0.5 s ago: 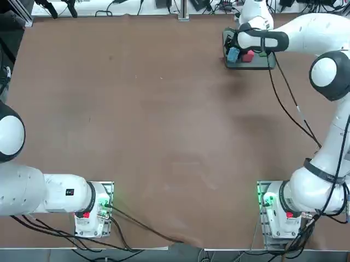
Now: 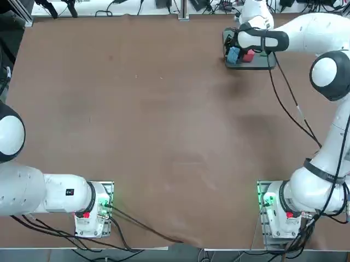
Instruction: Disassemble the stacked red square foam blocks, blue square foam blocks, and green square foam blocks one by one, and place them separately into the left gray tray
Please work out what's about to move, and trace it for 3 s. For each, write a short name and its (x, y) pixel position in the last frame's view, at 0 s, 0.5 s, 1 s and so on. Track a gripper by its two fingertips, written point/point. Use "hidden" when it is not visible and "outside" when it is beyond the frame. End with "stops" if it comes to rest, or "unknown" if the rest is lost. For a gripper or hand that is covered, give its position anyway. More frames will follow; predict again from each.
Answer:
right gripper: (226, 54)/(240, 58) (233, 42)/(247, 48) (240, 31)/(254, 37) (256, 28)/(273, 32) (273, 25)/(292, 26) (293, 17)/(313, 17) (294, 26)/(313, 24)

